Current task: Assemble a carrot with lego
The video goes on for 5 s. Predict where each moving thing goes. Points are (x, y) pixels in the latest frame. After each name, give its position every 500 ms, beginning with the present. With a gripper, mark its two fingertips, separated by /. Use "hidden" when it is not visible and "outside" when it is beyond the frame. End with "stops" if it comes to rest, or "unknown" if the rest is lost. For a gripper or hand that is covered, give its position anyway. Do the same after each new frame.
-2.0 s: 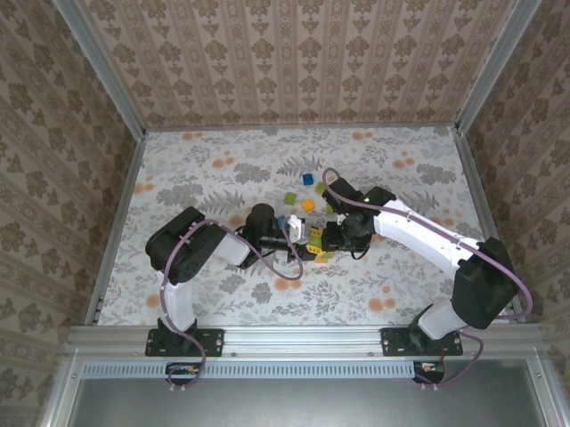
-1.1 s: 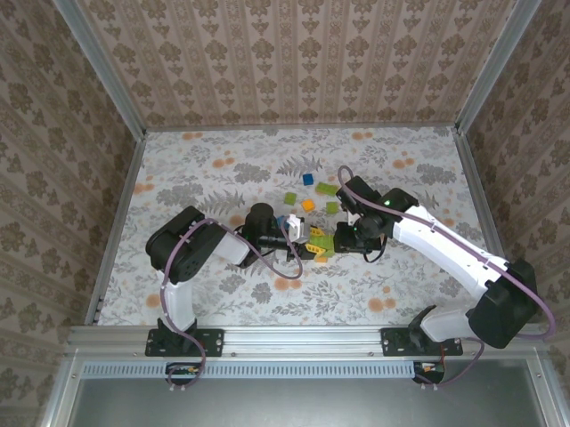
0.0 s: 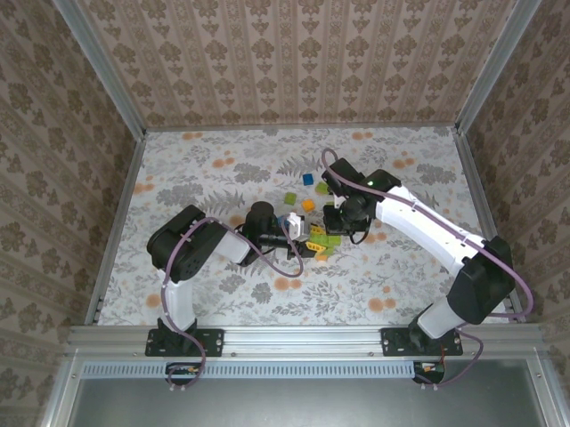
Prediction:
robot's left gripper: (323, 240)/(323, 249) (323, 240)/(323, 249) (323, 240)/(323, 249) (323, 240)/(323, 249) (323, 239)/(323, 249) (314, 246)/(315, 273) (307, 244)/(312, 270) (307, 230)/(313, 260) (288, 220)/(302, 250) (271, 216)/(291, 240) (271, 215)/(290, 239)
robot's right gripper: (331, 233)/(334, 233) (330, 234)/(332, 234) (330, 236)/(333, 236) (328, 232)/(330, 232) (334, 226)/(338, 225) (356, 249)/(359, 249) (361, 260)/(365, 260) (355, 266)/(370, 265) (348, 263)/(364, 262) (338, 252)/(354, 250) (342, 244)/(359, 243)

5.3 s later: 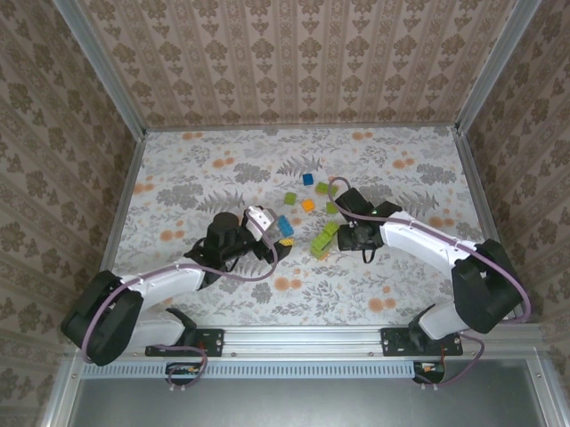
robot's left gripper: (271, 215)/(291, 239) (272, 217)/(291, 241) (273, 216)/(292, 240) (274, 216)/(293, 240) (275, 216)/(293, 240) (275, 216)/(294, 240) (276, 215)/(294, 239) (277, 217)/(295, 241) (279, 217)/(296, 241) (285, 217)/(300, 243) (288, 215)/(302, 241)
robot's right gripper: (346, 243)/(362, 242) (340, 230)/(356, 229) (334, 223)/(350, 222) (328, 216)/(343, 214) (333, 212)/(348, 211) (329, 212)/(345, 211) (318, 213)/(333, 211) (310, 215)/(324, 211) (303, 214)/(317, 209) (325, 201)/(342, 198) (324, 205)/(341, 203)

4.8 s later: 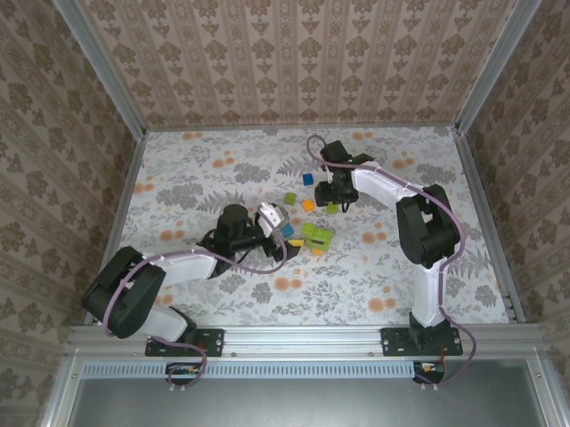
lime and orange lego assembly: (317, 238) (317, 238) (317, 238) (317, 238) (317, 238) (317, 238) (317, 238) (317, 238) (316, 239) (313, 241) (307, 248)
small lime square brick: (332, 207) (332, 207) (333, 207) (335, 209) (339, 211) (345, 213) (351, 215) (354, 216) (356, 218) (349, 229) (337, 241)
robot's left gripper: (287, 215)/(302, 241) (289, 216)/(303, 242) (288, 217)/(303, 242) (289, 217)/(303, 242) (297, 222)/(307, 250) (311, 216)/(316, 245) (323, 228)/(323, 250) (323, 231)/(323, 253) (322, 236)/(322, 249) (319, 237)/(320, 247) (310, 246)/(312, 257)
robot's right gripper: (323, 202)/(341, 199) (324, 206)/(341, 204) (326, 205)/(338, 204) (328, 205)/(336, 204) (341, 207)/(349, 206) (348, 212)/(356, 211) (350, 214)/(358, 213) (351, 211)/(359, 210) (352, 215)/(360, 214) (347, 224)/(355, 223) (333, 235)/(341, 234)

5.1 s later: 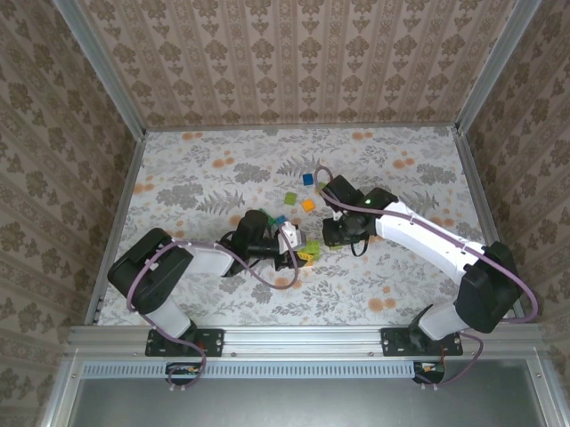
small lime square brick: (335, 243) (326, 241) (323, 242) (320, 243) stops
robot's right gripper: (330, 239)/(339, 238) (321, 237)/(329, 236) (318, 239)/(326, 238) (315, 240)/(324, 239) (313, 241)/(322, 240) (313, 242)/(321, 241) (313, 242)/(321, 241) (312, 243)/(321, 241) (312, 242)/(320, 241) (310, 238)/(335, 233) (330, 202)/(353, 202)

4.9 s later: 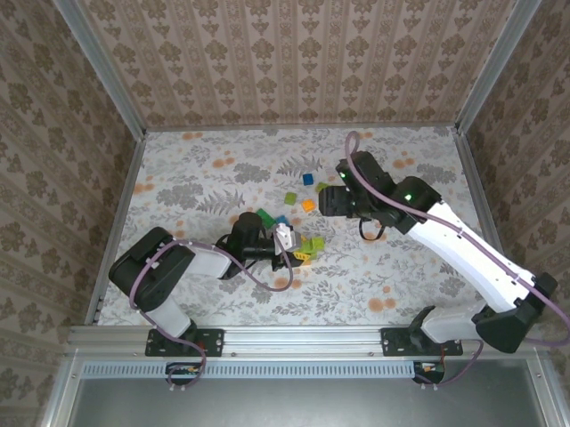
lime and orange lego assembly: (305, 248) (306, 248) (307, 248) (307, 248) (307, 248) (307, 248) (307, 248) (307, 248) (306, 244) (305, 240) (289, 225)
small lime square brick: (318, 243) (320, 243) (320, 243) (321, 243) (320, 243) (320, 244) (319, 244) (319, 244) (317, 238) (315, 231) (298, 213)
robot's left gripper: (307, 246)/(308, 256) (308, 247)/(310, 257) (309, 246)/(310, 256) (309, 246)/(311, 256) (310, 246)/(311, 256) (310, 246)/(312, 256) (310, 245)/(312, 255) (311, 245)/(312, 255) (311, 245)/(312, 255) (311, 244)/(313, 254) (291, 227)/(296, 234)
robot's right gripper: (326, 201)/(353, 201) (330, 222)/(330, 222) (315, 234)/(315, 234) (315, 233)/(316, 233) (320, 240)/(321, 240) (320, 243)/(320, 243) (317, 243)/(317, 243) (317, 243)/(317, 243) (317, 241)/(318, 241) (333, 211)/(333, 211) (346, 231)/(346, 231)

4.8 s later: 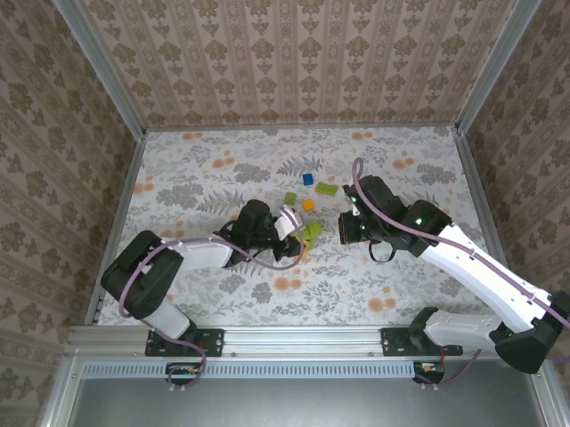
lime and orange lego assembly: (304, 238) (267, 206) (236, 182) (222, 179) (222, 185) (225, 187) stops
small lime square brick: (314, 228) (273, 190) (240, 163) (226, 163) (227, 172) (232, 175) (237, 177) stops
robot's left gripper: (303, 235)/(307, 243) (267, 206)/(273, 210) (223, 177)/(229, 175) (221, 177)/(227, 174) (220, 183)/(227, 180) (219, 186)/(229, 182) (210, 186)/(225, 180) (188, 143)/(213, 137) (188, 193)/(216, 186) (163, 210)/(192, 196) (159, 218)/(184, 201)
robot's right gripper: (343, 225)/(343, 225) (345, 236)/(345, 236) (336, 240)/(336, 240) (329, 245)/(329, 245) (327, 249)/(327, 249) (328, 251)/(328, 251) (325, 255)/(333, 252) (310, 255)/(328, 248) (267, 247)/(284, 236) (250, 247)/(266, 236) (249, 241)/(257, 235)

